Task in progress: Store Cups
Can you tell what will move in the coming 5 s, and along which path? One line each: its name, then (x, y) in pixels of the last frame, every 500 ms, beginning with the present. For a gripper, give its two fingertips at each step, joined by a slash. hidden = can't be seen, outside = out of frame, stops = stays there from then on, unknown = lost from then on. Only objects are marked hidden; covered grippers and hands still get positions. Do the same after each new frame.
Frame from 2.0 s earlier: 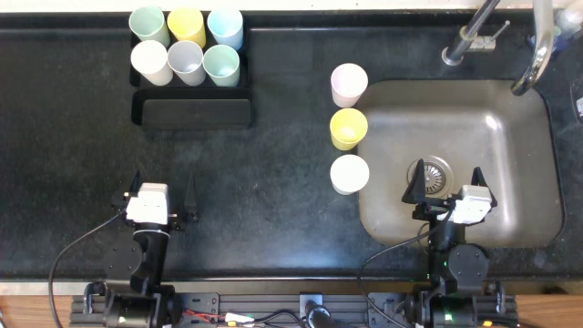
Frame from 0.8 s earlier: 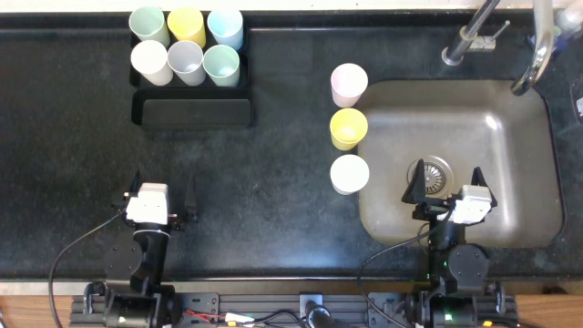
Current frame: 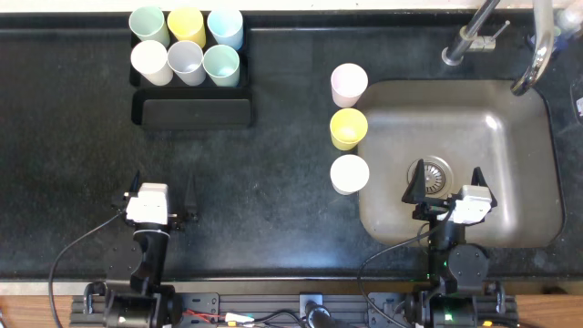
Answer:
robot's left gripper: (139, 170)/(188, 174) (139, 170)/(188, 174) (139, 170)/(188, 174) (176, 159)/(219, 178) (224, 19)/(267, 33) (305, 76)/(351, 80) (299, 75)/(344, 71) (301, 84)/(344, 79) (303, 82)/(345, 76) (300, 86)/(341, 79) (320, 82)/(323, 82)

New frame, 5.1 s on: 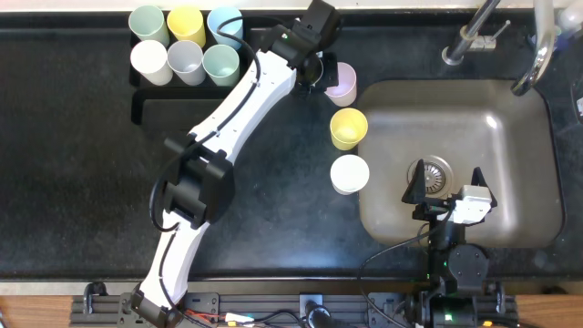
pink cup: (339, 84) (290, 60) (148, 73) (144, 83) (141, 94) (141, 94) (143, 94) (145, 96) stops
robot's left gripper: (321, 82)/(322, 82) (269, 61)/(269, 61) (128, 90)/(128, 89) (119, 114)/(120, 114) (122, 110)/(122, 110) (120, 106)/(120, 106) (128, 106)/(128, 105) (130, 108)/(131, 108) (124, 120)/(140, 94) (116, 124)/(139, 86) (184, 95)/(224, 69)

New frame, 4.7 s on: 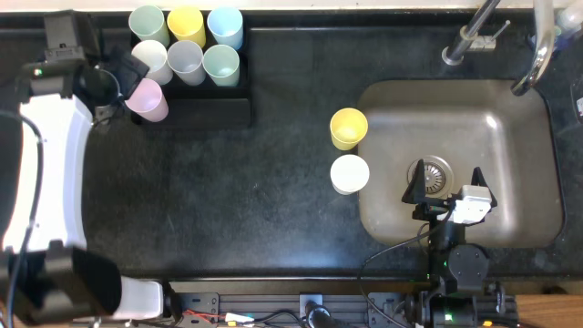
yellow cup: (348, 128) (348, 128) (348, 128) (348, 128) (344, 130) (296, 114) (237, 93) (196, 84) (184, 91) stops
robot's left gripper: (111, 113)/(136, 73) (256, 110)/(301, 98) (305, 132)/(352, 131) (305, 139)/(349, 137) (324, 129)/(325, 129) (315, 122)/(315, 122) (257, 94)/(257, 94) (160, 97)/(161, 97) stops

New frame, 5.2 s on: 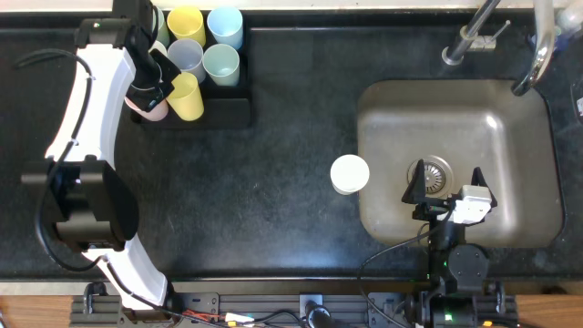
robot's left gripper: (163, 96)/(164, 96) (162, 96)/(165, 94) (157, 105)/(179, 83) (170, 87)/(216, 61) (120, 173)/(171, 163) (130, 156)/(184, 160) (145, 167)/(195, 172) stops
robot's right gripper: (423, 161)/(474, 167) (423, 161)/(474, 167) (423, 161)/(474, 167) (423, 161)/(474, 167) (423, 161)/(474, 167) (423, 161)/(474, 167) (422, 161)/(474, 167) (423, 161)/(474, 167) (422, 161)/(474, 167) (420, 164)/(472, 169) (411, 165)/(467, 163)

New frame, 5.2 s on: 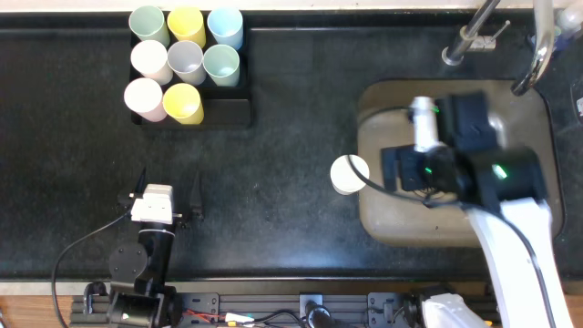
white cup: (349, 174) (349, 174) (349, 174) (349, 174) (344, 175) (307, 93) (243, 99) (235, 99) stops
robot's right gripper: (384, 167)/(436, 157) (368, 179)/(408, 157) (360, 176)/(397, 155) (360, 172)/(390, 153) (361, 167)/(362, 167) (330, 84)/(330, 84) (260, 84)/(260, 84) (252, 90)/(252, 90) (251, 94)/(251, 94) stops

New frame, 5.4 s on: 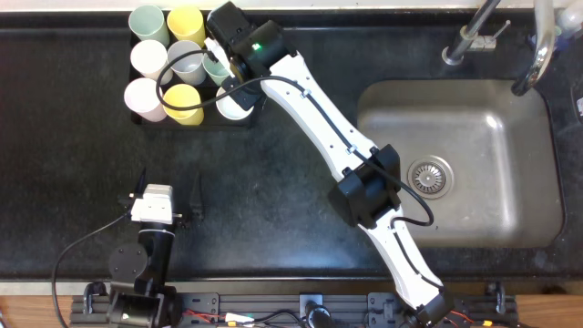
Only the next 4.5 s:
robot's right gripper: (250, 91)/(250, 91) (249, 94)/(249, 94) (251, 98)/(251, 98) (239, 108)/(260, 85) (237, 105)/(267, 74) (311, 56)/(363, 29) (409, 125)/(465, 132) (411, 168)/(460, 173) (418, 167)/(464, 177) (434, 159)/(480, 171)

